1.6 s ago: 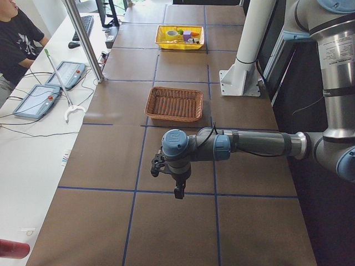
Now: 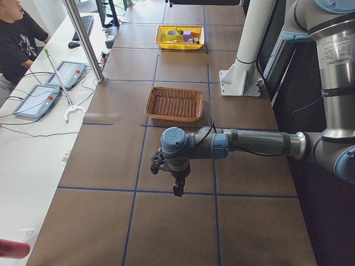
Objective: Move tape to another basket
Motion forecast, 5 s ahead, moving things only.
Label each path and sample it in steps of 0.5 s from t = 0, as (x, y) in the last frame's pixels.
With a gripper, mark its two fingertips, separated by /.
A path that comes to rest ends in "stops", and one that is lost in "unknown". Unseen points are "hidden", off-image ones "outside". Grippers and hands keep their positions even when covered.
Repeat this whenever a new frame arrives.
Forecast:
yellow tape roll: (172, 35) (172, 35) (172, 35) (172, 35) (172, 35) (172, 35) (170, 34) (168, 33) (167, 32) (165, 32) (164, 32)
robot's left gripper: (181, 193)/(186, 174) (180, 192)/(185, 173) (180, 191)/(185, 172) (180, 192)/(185, 173) (181, 193)/(185, 173) (181, 193)/(185, 174) (181, 193)/(185, 174) (179, 191)/(184, 172) (162, 179)/(169, 161) (146, 158)/(154, 142) (152, 138)/(159, 123)
robot's right gripper: (170, 7)/(166, 3) (168, 15)/(165, 11) (167, 24)/(164, 19) (169, 28)/(165, 24) (171, 33)/(167, 28) (171, 35)/(168, 30) (170, 34)/(169, 33) (167, 30)/(166, 29) (163, 29)/(162, 28) (161, 27)/(161, 26) (164, 30)/(164, 30)

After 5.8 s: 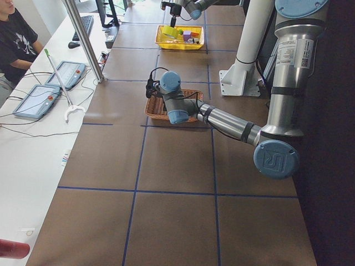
yellow tape roll: (170, 32) (178, 28) (185, 24) (195, 24) (204, 24) (209, 24) (213, 24) (216, 24) stops
robot's left gripper: (166, 107)/(168, 91) (174, 80)/(175, 64) (189, 57)/(190, 41) (199, 42)/(199, 25) (201, 35)/(201, 19) (204, 33)/(203, 17) (207, 29)/(204, 12) (211, 28)/(208, 12) (214, 26)/(211, 11) (218, 24)/(214, 9) (220, 25)/(216, 10)
robot's right gripper: (170, 34)/(170, 34) (179, 32)/(178, 33) (184, 28)/(184, 30) (190, 29)/(189, 31) (202, 33)/(201, 35) (209, 34)/(208, 36) (213, 32)/(212, 35) stops

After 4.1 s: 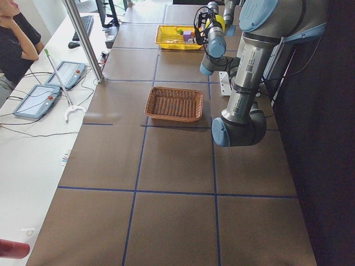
yellow tape roll: (216, 24) (216, 24) (216, 24) (216, 24) (217, 24) (218, 24) (218, 24) (216, 24) (211, 25) (200, 39) (191, 55)
robot's left gripper: (215, 26)/(211, 11) (219, 24)/(215, 9) (220, 25)/(216, 10) (219, 22)/(216, 12) (218, 19)/(217, 15) (217, 19)/(217, 15) (217, 18)/(217, 14) (216, 17)/(215, 13) (210, 19)/(209, 15) (201, 31)/(200, 28) (192, 46)/(191, 43)
robot's right gripper: (214, 33)/(214, 36) (214, 33)/(214, 36) (215, 33)/(214, 36) (215, 33)/(215, 36) (216, 34)/(215, 37) (217, 29)/(215, 40) (217, 26)/(214, 40) (216, 26)/(213, 40) (211, 26)/(208, 39) (200, 34)/(198, 43) (184, 36)/(185, 40)

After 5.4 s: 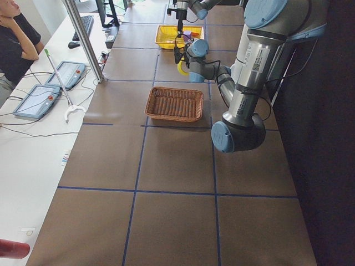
yellow tape roll: (186, 68) (180, 83) (176, 97) (177, 100) (177, 102) stops
robot's left gripper: (186, 61)/(185, 58) (179, 79)/(179, 77) (177, 94)/(177, 92) (178, 101)/(179, 97) (172, 102)/(176, 93) (158, 118)/(166, 108) (152, 146)/(160, 132) (165, 180)/(172, 163) (177, 201)/(181, 182) stops
robot's right gripper: (178, 37)/(179, 37) (176, 34)/(175, 30) (175, 23)/(172, 19) (175, 20)/(172, 15) (175, 16)/(172, 11) (179, 7)/(175, 3) (183, 2)/outside stops

